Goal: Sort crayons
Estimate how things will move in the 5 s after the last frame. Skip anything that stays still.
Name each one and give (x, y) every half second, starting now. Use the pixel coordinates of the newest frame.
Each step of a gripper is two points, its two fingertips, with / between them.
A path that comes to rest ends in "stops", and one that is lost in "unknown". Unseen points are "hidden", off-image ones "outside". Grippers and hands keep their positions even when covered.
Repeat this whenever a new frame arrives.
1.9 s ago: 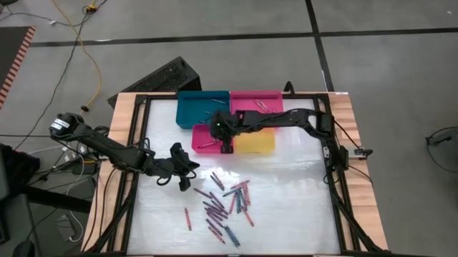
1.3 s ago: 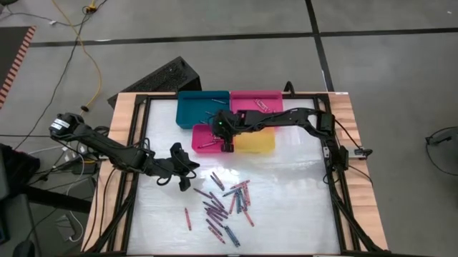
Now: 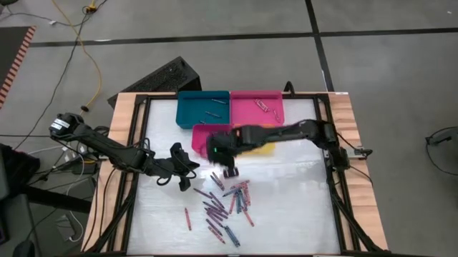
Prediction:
blue crayon: (231, 192) hidden hidden hidden hidden hidden hidden hidden hidden (215, 106) (214, 106)
robot's right gripper: (218, 161)/(217, 157) (229, 194)/(227, 190) (230, 193)/(228, 189) (230, 194)/(228, 191) (232, 193)/(231, 189) (233, 190)/(232, 189) (232, 190)/(232, 190) (228, 180)/(228, 180) (221, 143)/(221, 143) (214, 107)/(214, 107) (212, 104)/(212, 104)

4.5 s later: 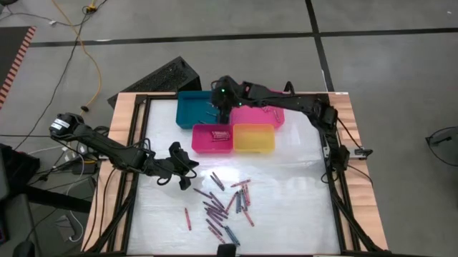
robot's right gripper: (214, 106)/(214, 106) (213, 104)/(213, 104) (213, 103)/(214, 103) (212, 105)/(212, 105) (217, 107)/(217, 107) (218, 110)/(219, 109) (216, 107)/(216, 105) (228, 144)/(228, 141) (226, 188)/(225, 185) (202, 201)/(201, 198) (202, 185)/(202, 182)

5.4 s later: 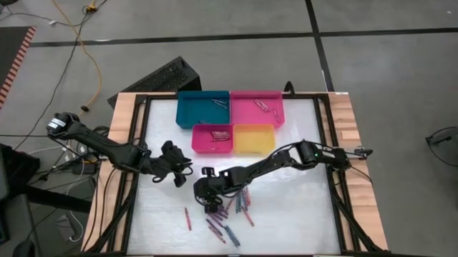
robot's left gripper: (192, 161)/(192, 163) (191, 159)/(193, 163) (191, 159)/(193, 163) (191, 159)/(193, 163) (190, 160)/(192, 164) (190, 159)/(192, 163) (192, 155)/(193, 159) (194, 153)/(195, 158) (194, 148)/(195, 153) (193, 148)/(195, 152) (188, 144)/(190, 149)
robot's right gripper: (199, 195)/(199, 192) (202, 193)/(202, 190) (208, 188)/(208, 186) (206, 186)/(206, 186) (205, 169)/(205, 169) (219, 138)/(219, 138) (247, 136)/(247, 136) (248, 133)/(248, 133) (252, 141)/(252, 141) (252, 142)/(253, 139) (238, 150)/(239, 146)

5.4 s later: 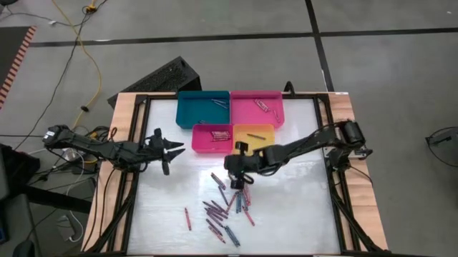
robot's left gripper: (184, 144)/(185, 148) (184, 149)/(184, 153) stops
robot's right gripper: (226, 168)/(227, 164) (237, 184)/(237, 180) (238, 183)/(238, 179) (238, 183)/(238, 179) (238, 186)/(238, 182) (243, 184)/(243, 181) (242, 182)/(242, 182) (238, 165)/(238, 164) (244, 126)/(244, 126) (259, 106)/(259, 106) (268, 109)/(269, 109)

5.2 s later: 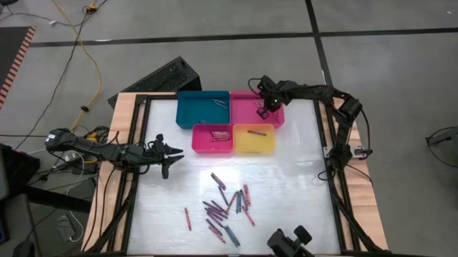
robot's right gripper: (270, 109)/(270, 109) (269, 109)/(271, 108) (259, 98)/(261, 96) (249, 141)/(251, 139) (252, 185)/(255, 182) (251, 212)/(253, 210) (249, 214)/(251, 211) (251, 216)/(252, 213) (246, 216)/(248, 212) stops

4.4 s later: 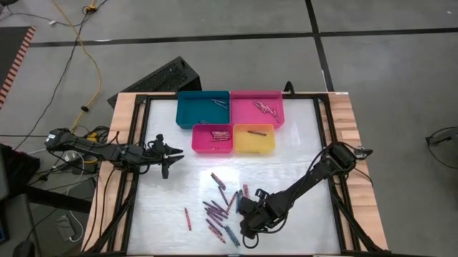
robot's right gripper: (246, 216)/(247, 213) (246, 219)/(247, 215) (252, 216)/(253, 213) (255, 214)/(255, 214) (253, 212)/(253, 211) (236, 182)/(236, 182) (217, 136)/(217, 136) (216, 127)/(217, 127) (214, 129)/(214, 129) (216, 132)/(216, 132) (219, 135)/(219, 135)

